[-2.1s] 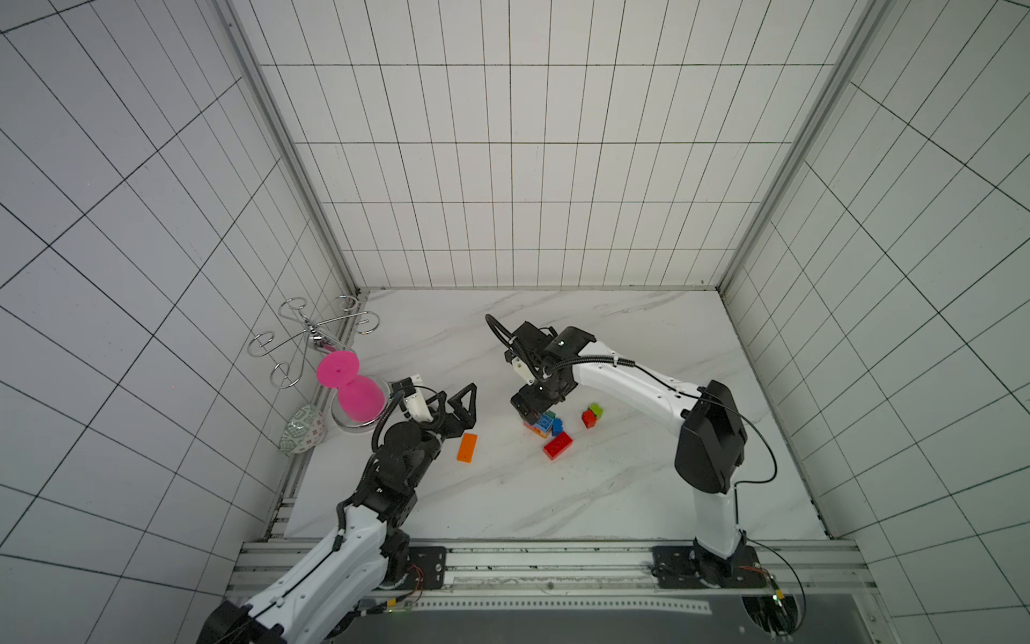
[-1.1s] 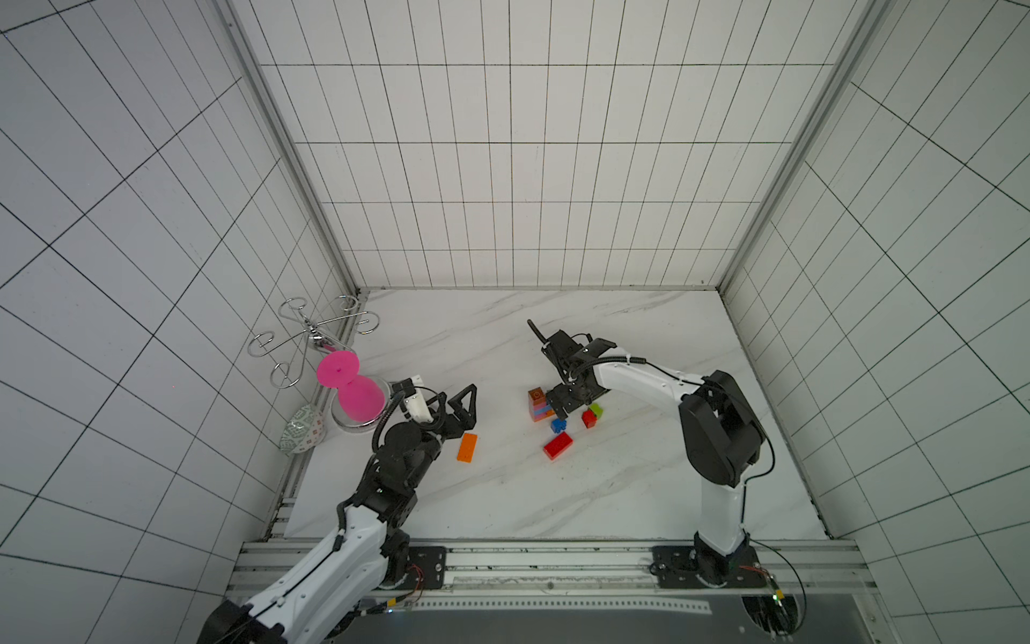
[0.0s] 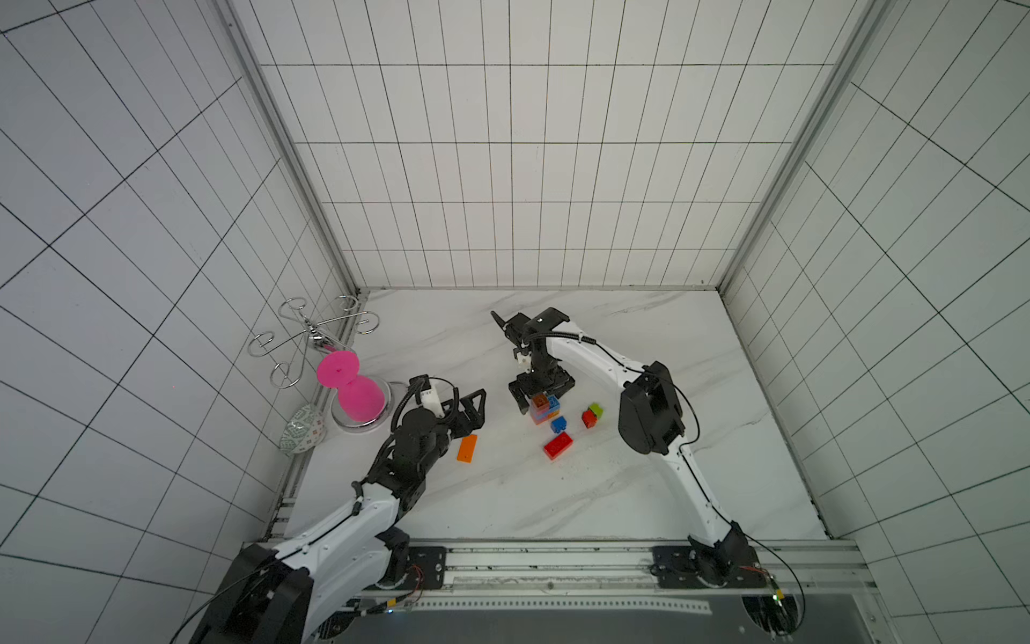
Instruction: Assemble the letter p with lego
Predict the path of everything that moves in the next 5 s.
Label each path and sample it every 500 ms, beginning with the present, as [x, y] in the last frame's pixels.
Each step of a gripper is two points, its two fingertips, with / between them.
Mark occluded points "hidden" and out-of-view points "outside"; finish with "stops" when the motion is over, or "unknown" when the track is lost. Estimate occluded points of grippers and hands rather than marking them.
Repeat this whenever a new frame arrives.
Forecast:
multicolored lego assembly: [544, 407] [544, 407] [555, 385] [587, 377] [594, 383] [593, 383] [593, 383] [592, 383] hidden [612, 367] [605, 364]
robot's right gripper: [524, 413]/[557, 398] [534, 413]/[556, 403] [545, 382]/[569, 372] [579, 381]/[603, 376] [581, 386]/[606, 382] [586, 372]/[619, 366] [591, 371]/[607, 368] [586, 378]/[600, 374] [591, 403]/[604, 400] [584, 380]/[621, 374] [588, 371]/[623, 375]

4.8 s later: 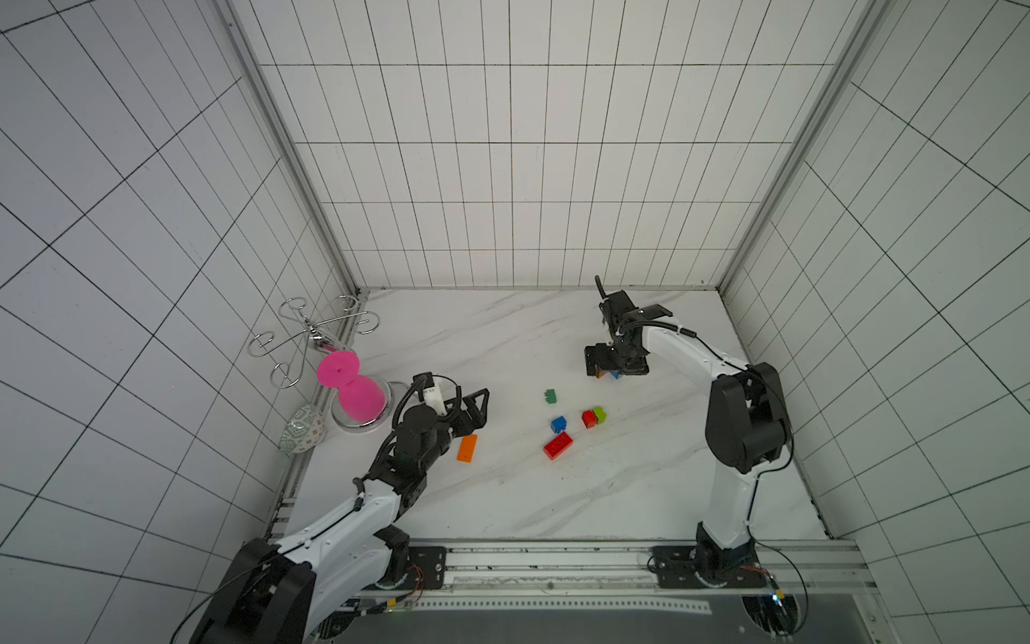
flat orange lego plate: [467, 448] [467, 448] [467, 448] [467, 448] hidden hidden [489, 457] [521, 436] stops
robot's left gripper: [457, 399]/[487, 392] [457, 399]/[487, 392] [457, 399]/[487, 392] [455, 400]/[486, 393] [467, 429]/[504, 426] [463, 440]/[490, 438] [485, 438]/[496, 437] [520, 414]/[526, 413] [528, 413]/[528, 413] [525, 412]/[524, 412] [505, 408]/[507, 406]
robot's right gripper: [589, 372]/[626, 372] [590, 361]/[621, 370] [585, 351]/[614, 360] [601, 357]/[634, 364] [593, 421]/[626, 421] [599, 429]/[632, 428] [598, 430]/[630, 429] [578, 422]/[596, 426] [550, 423]/[555, 425] [524, 446]/[526, 444] [520, 446]/[523, 444]

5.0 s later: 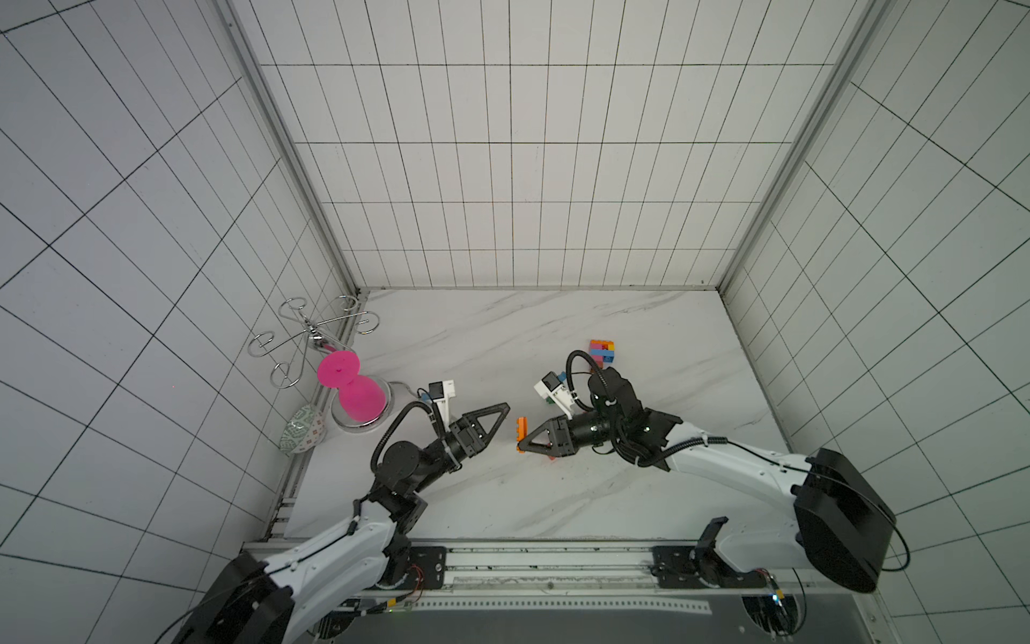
flat orange lego plate: [521, 433] [526, 446] [531, 459] stops
small blue lego brick: hidden hidden hidden hidden [558, 425] [558, 425] hidden hidden [525, 425] [525, 423] hidden
robot's left gripper: [505, 408]/[507, 406] [448, 427]/[471, 410] [446, 437]/[472, 421] [452, 430]/[482, 417] [460, 420]/[490, 410] [465, 415]/[493, 406] [464, 414]/[492, 406] [460, 409]/[489, 402] [459, 409]/[487, 402] [457, 411]/[486, 403] [459, 420]/[488, 410]
robot's right gripper: [520, 446]/[523, 444] [530, 472]/[537, 463] [535, 476]/[549, 452] [550, 426]/[573, 408] [547, 432]/[567, 417] [555, 430]/[569, 418] [552, 425]/[562, 418] [528, 422]/[537, 414] [521, 435]/[540, 418] [515, 423]/[543, 401] [519, 432]/[535, 418]

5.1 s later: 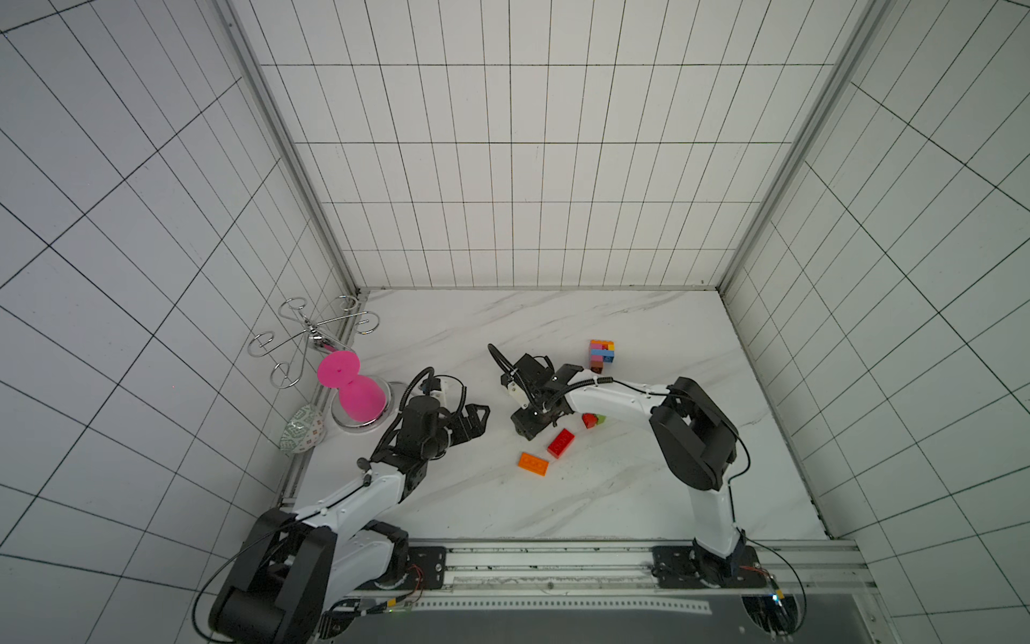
robot's left gripper: [459, 420]/[488, 410] [459, 419]/[488, 409] [445, 406]/[474, 398] [435, 405]/[465, 396] [435, 405]/[465, 397] [435, 406]/[466, 398] [439, 406]/[469, 399] [457, 412]/[486, 408] [481, 413]/[512, 413] [518, 395]/[551, 404] [542, 382]/[567, 401]
robot's right gripper: [519, 431]/[534, 418] [521, 427]/[529, 419] [526, 446]/[533, 435] [525, 464]/[530, 452] [525, 466]/[529, 454] [519, 459]/[524, 447] [520, 458]/[528, 442] [543, 417]/[566, 399] [562, 406]/[583, 399] [575, 388]/[598, 390] [608, 387]/[628, 394]

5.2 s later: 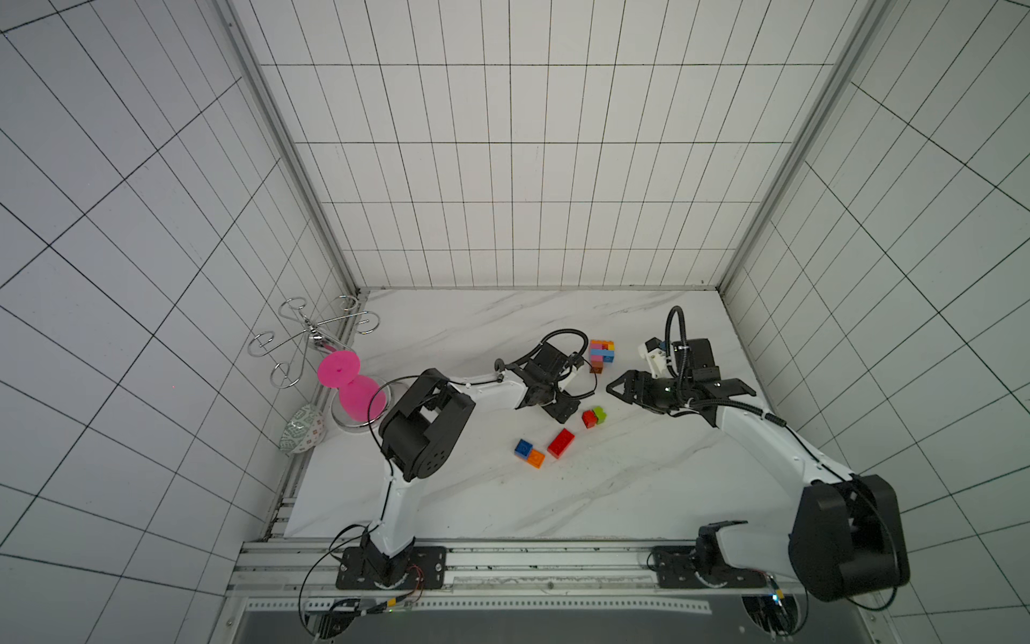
long red lego brick: [560, 443] [560, 443] [563, 444] [563, 444] [563, 444] [563, 444] [563, 444] [563, 444] [563, 444] [570, 448] [581, 454]
robot's left gripper: [553, 390]/[576, 412] [554, 395]/[573, 415] [554, 408]/[572, 428] [548, 400]/[570, 422] [561, 402]/[570, 410] [555, 409]/[563, 417] [575, 415]/[583, 425] [574, 415]/[582, 425] [557, 405]/[584, 434] [547, 442]/[576, 466] [570, 452]/[598, 474]
robot's right gripper: [607, 388]/[627, 396] [606, 388]/[625, 396] [606, 388]/[624, 395] [605, 388]/[623, 396] [604, 388]/[623, 396] [599, 390]/[616, 402] [573, 408]/[584, 414] [569, 419]/[574, 421] [585, 408]/[587, 409] [609, 403]/[612, 404] [617, 401]/[620, 402]

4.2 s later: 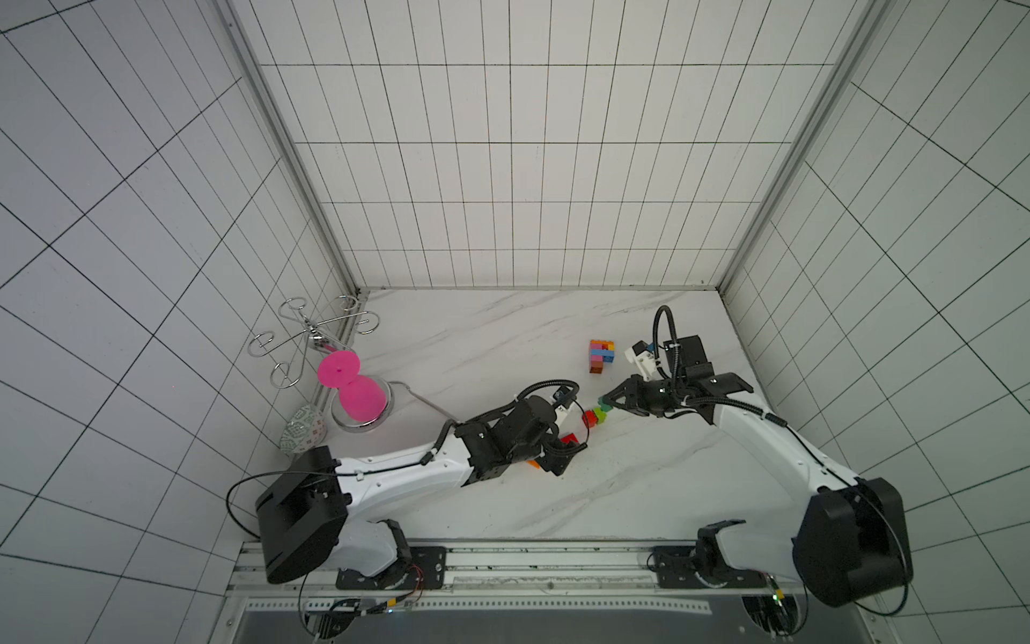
flat orange lego plate: [531, 457] [530, 457] [530, 456] [531, 456] [535, 458] [549, 466] [555, 469] [555, 469] hidden hidden hidden
small blue lego brick: hidden hidden hidden [523, 448] hidden [547, 465] [548, 465] [549, 465] [549, 467] hidden hidden
small dark green lego brick: [605, 404] [611, 407] [618, 410] [613, 416] [608, 419] [604, 429] hidden hidden hidden hidden hidden
long red lego brick: [563, 444] [575, 451] [587, 457] [591, 459] [591, 459] [591, 459] [591, 459] hidden hidden hidden hidden
robot's left gripper: [550, 422]/[579, 448] [552, 445]/[581, 467] [583, 462]/[612, 485] [511, 411]/[544, 417] [513, 444]/[543, 446] [537, 465]/[566, 471] [517, 435]/[541, 436] [513, 446]/[533, 450] [530, 462]/[546, 468] stops
robot's right gripper: [604, 400]/[607, 401] [613, 403]/[616, 404] [620, 401]/[623, 403] [611, 413]/[614, 414] [606, 415]/[609, 416] [605, 421]/[608, 422] [589, 443]/[592, 443] [579, 460]/[584, 460] [566, 459]/[571, 460] stops

